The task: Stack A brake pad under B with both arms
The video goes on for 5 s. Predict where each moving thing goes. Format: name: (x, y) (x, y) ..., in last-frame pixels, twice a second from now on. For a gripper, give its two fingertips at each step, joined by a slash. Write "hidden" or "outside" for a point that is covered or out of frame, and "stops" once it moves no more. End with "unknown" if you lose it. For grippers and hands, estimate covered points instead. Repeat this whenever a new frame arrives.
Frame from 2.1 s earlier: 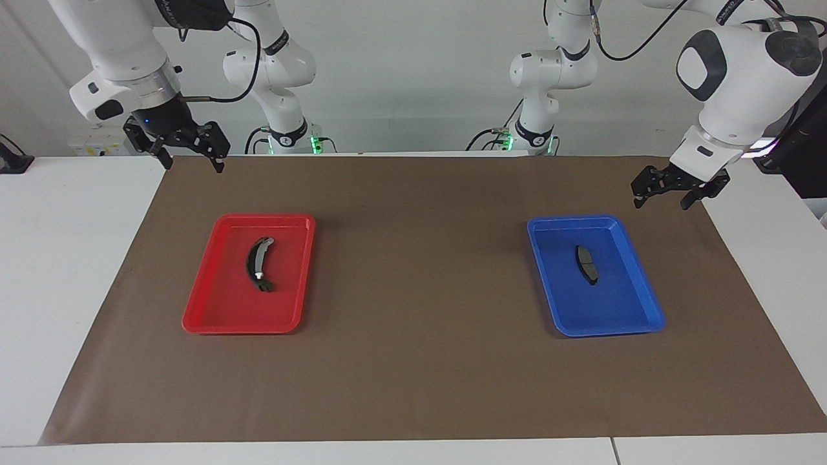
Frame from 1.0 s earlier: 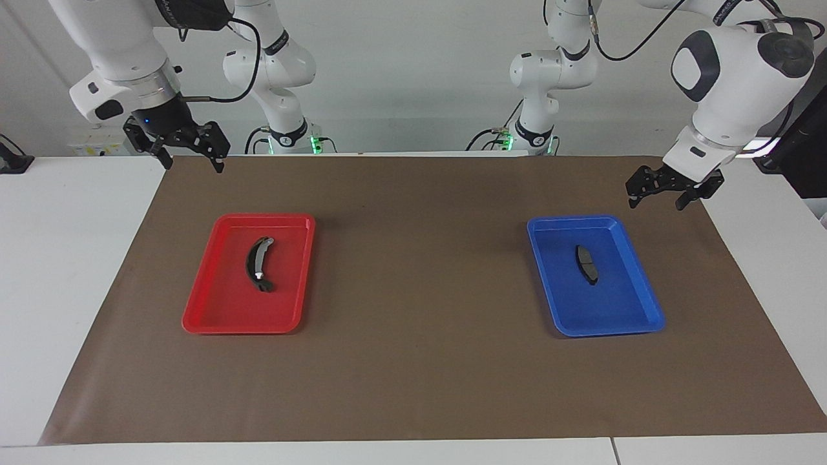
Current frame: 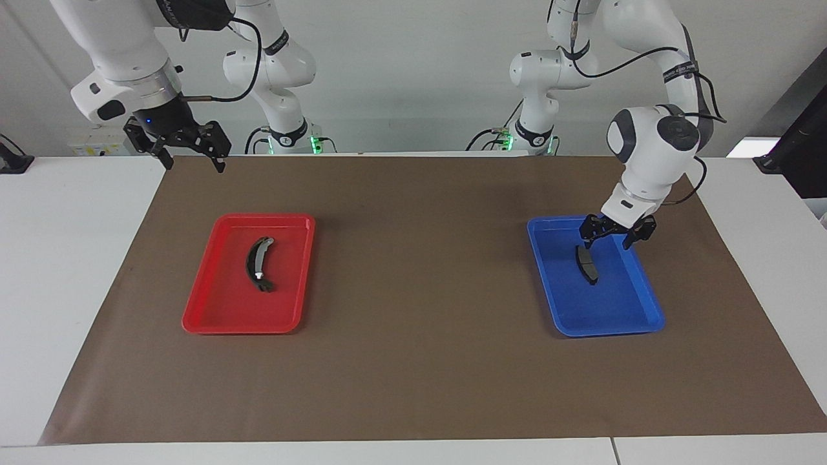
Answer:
small dark brake pad: (587, 264) (587, 264) (587, 264) (589, 263) (564, 260) (485, 256) (446, 262) (437, 264) stops
curved black and grey brake shoe: (258, 264) (258, 264) (258, 264) (258, 264) (258, 264) (258, 264) (253, 258) (284, 252) (331, 247) (394, 250) (431, 259)
robot's left gripper: (591, 245)/(627, 246) (577, 257)/(607, 256) (577, 261)/(599, 260) (583, 260)/(596, 259) (563, 254)/(577, 254) (475, 250)/(488, 250) (430, 259)/(443, 259) (422, 258)/(450, 258) (469, 252)/(505, 249) (560, 232)/(600, 231) (602, 203)/(643, 202)
robot's right gripper: (170, 165)/(218, 168) (197, 207)/(241, 207) (228, 257)/(266, 254) (235, 267)/(271, 263) (237, 269)/(269, 265) (246, 269)/(262, 267) (240, 261)/(257, 260) (272, 254)/(289, 253) (315, 247)/(332, 246) (384, 254)/(401, 253) (416, 264)/(431, 262)

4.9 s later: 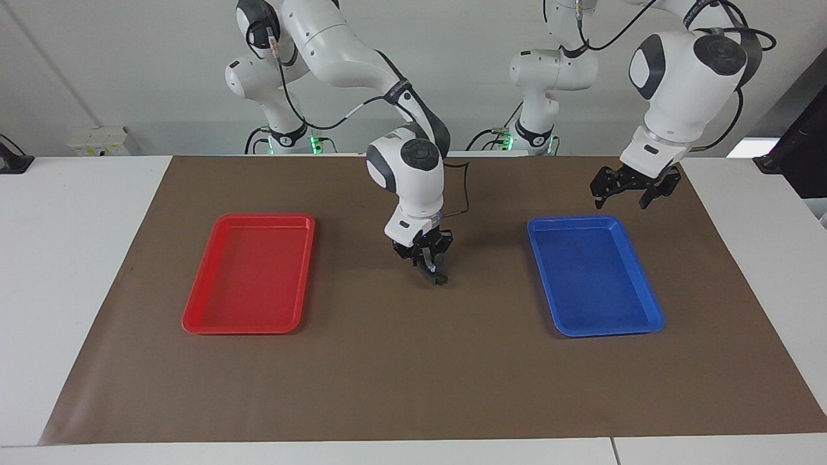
robot's left gripper: (600, 206)/(642, 205) (611, 186)/(654, 185) (623, 183)/(666, 183) (622, 187)/(666, 187) (622, 192)/(665, 193) (626, 189)/(670, 190) stops
robot's right gripper: (414, 264)/(430, 262) (422, 265)/(437, 263) (421, 267)/(436, 265) (420, 266)/(435, 264) (420, 265)/(439, 262) (399, 268)/(435, 265) (289, 265)/(330, 270) (227, 229)/(268, 235) (177, 195)/(219, 201) (166, 166)/(212, 171) (164, 170)/(212, 175)

